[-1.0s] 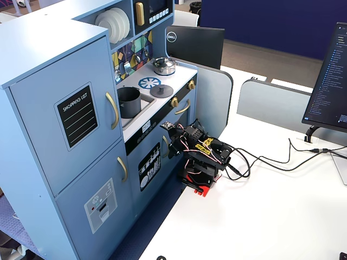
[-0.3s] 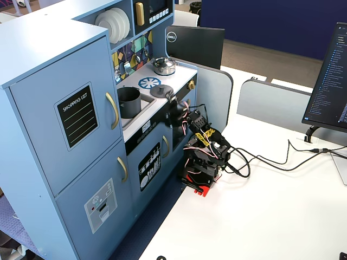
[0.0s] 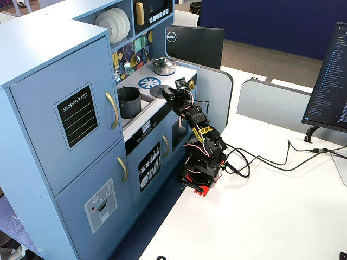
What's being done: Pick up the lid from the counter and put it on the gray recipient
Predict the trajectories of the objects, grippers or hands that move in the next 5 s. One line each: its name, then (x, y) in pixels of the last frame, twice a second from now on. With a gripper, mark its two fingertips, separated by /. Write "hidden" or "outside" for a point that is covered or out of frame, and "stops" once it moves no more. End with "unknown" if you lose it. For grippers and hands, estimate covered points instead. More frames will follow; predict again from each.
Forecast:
gray round lid: (162, 91) (162, 91) (162, 91) (159, 87) (155, 80) (152, 73) (144, 78) (136, 85) (127, 93) stops
black robot gripper: (162, 92)/(165, 89) (157, 90)/(168, 86) (155, 89)/(167, 85) (153, 85)/(163, 82) (151, 79)/(158, 76) (148, 72)/(153, 71) (140, 77)/(144, 75) (131, 85)/(134, 82) (121, 93)/(124, 89) (130, 98)/(134, 93) (138, 103)/(144, 96)

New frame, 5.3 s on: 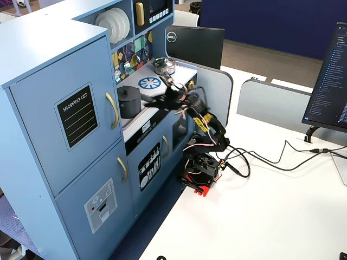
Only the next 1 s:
black robot gripper: (144, 106)/(150, 97) (157, 135)/(161, 131) (168, 159)/(170, 158)

